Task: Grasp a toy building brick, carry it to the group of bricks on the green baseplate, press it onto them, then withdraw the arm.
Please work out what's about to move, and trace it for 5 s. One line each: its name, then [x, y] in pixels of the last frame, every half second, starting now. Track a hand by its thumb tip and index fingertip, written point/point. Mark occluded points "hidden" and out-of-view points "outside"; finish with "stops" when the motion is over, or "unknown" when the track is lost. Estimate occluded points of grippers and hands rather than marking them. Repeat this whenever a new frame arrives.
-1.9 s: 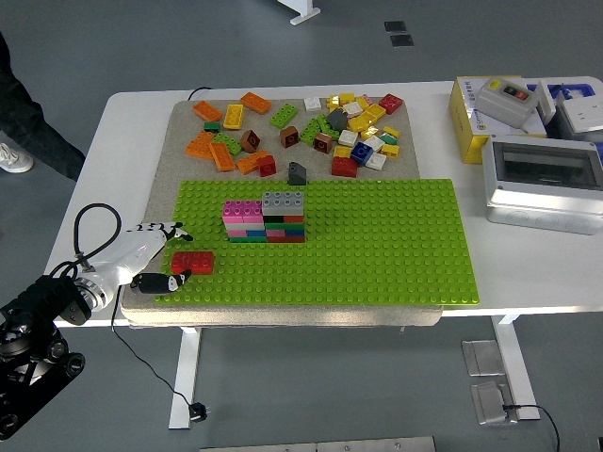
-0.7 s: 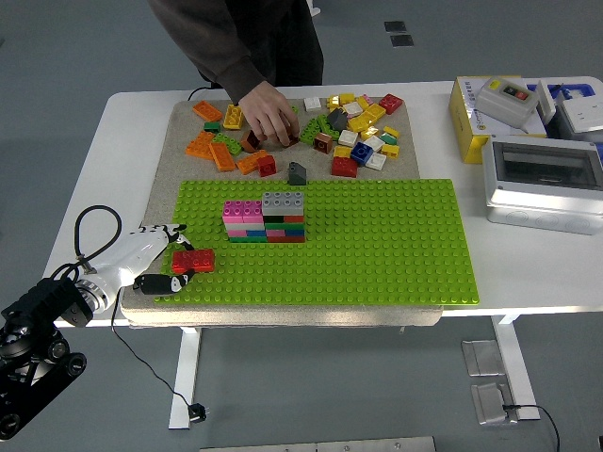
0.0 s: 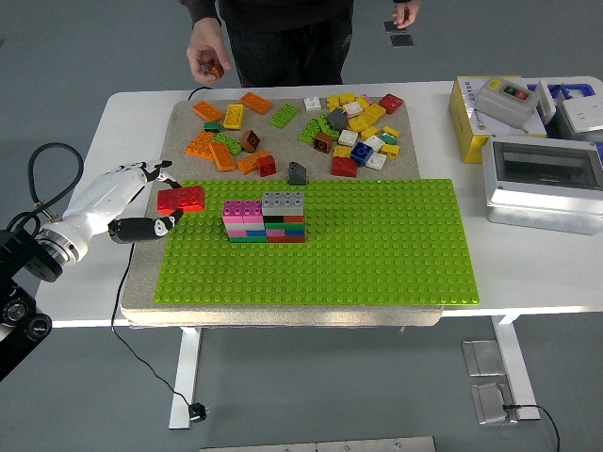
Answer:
long red brick: [181, 200] [220, 193] [236, 200] [243, 204] stops
small brown brick: [213, 69] [152, 229] [202, 263] stops
white robot hand: [180, 213]/[179, 187] [219, 205]/[220, 181] [234, 210]/[233, 187] [242, 215]/[243, 191] [244, 214]/[244, 191] [243, 215]/[242, 191] [243, 216]/[241, 191] [242, 217]/[240, 191] [242, 217]/[241, 191] [245, 218]/[245, 190] [247, 218]/[246, 186]
human hand on the left: [226, 68]/[209, 83] [160, 222]/[143, 236] [201, 253]/[203, 266] [148, 133]/[138, 135] outside outside outside outside outside outside outside
human hand on the right: [397, 23]/[400, 27] [345, 17]/[350, 23] outside [339, 4]/[342, 6] [285, 54]/[290, 61] [138, 66]/[144, 72] [8, 60]/[17, 65] outside outside outside outside

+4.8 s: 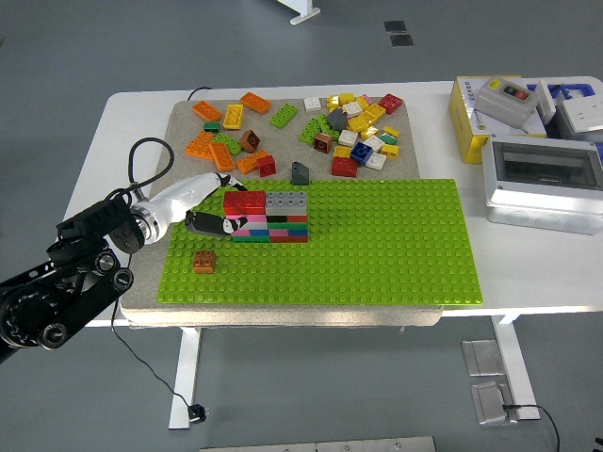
white robot hand: [246, 219]/[246, 190] [249, 217]/[245, 181] [236, 197]/[229, 159] [266, 208]/[253, 185] [261, 212]/[249, 191] [259, 216]/[247, 195] [259, 218]/[249, 198] [260, 216]/[250, 198] [262, 202]/[251, 183] [249, 174]/[238, 149] [225, 172]/[213, 139]

